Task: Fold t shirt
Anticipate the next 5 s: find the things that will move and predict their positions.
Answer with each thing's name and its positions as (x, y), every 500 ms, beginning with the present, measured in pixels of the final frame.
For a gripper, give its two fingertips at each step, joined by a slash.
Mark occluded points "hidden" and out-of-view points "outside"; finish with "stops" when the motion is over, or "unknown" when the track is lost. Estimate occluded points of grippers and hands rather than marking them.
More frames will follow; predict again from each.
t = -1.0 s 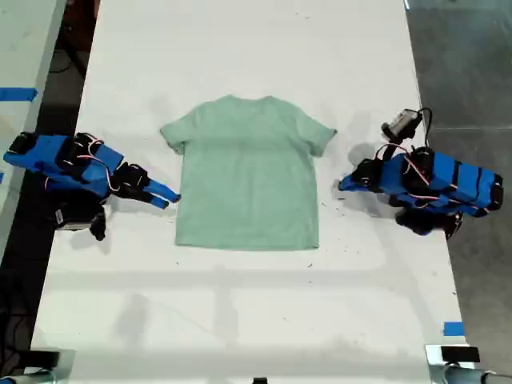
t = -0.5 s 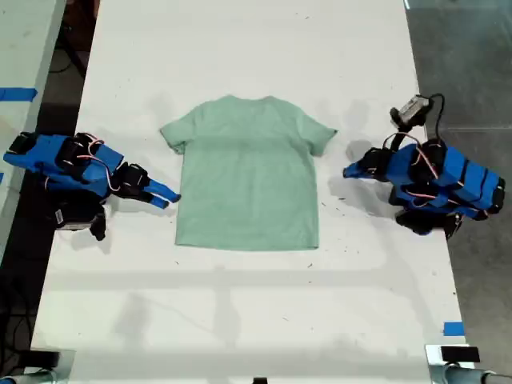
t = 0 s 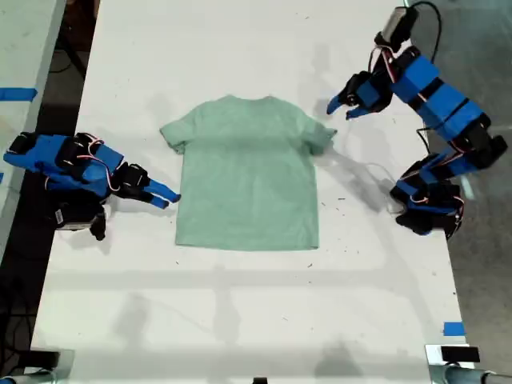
robot's right gripper: (348, 114)/(336, 108) (343, 129)/(332, 124) (342, 137)/(335, 134) (335, 120)/(334, 120) (272, 132)/(271, 132) (273, 144)/(244, 144) (340, 130)/(339, 130) (347, 190)/(347, 190) stops

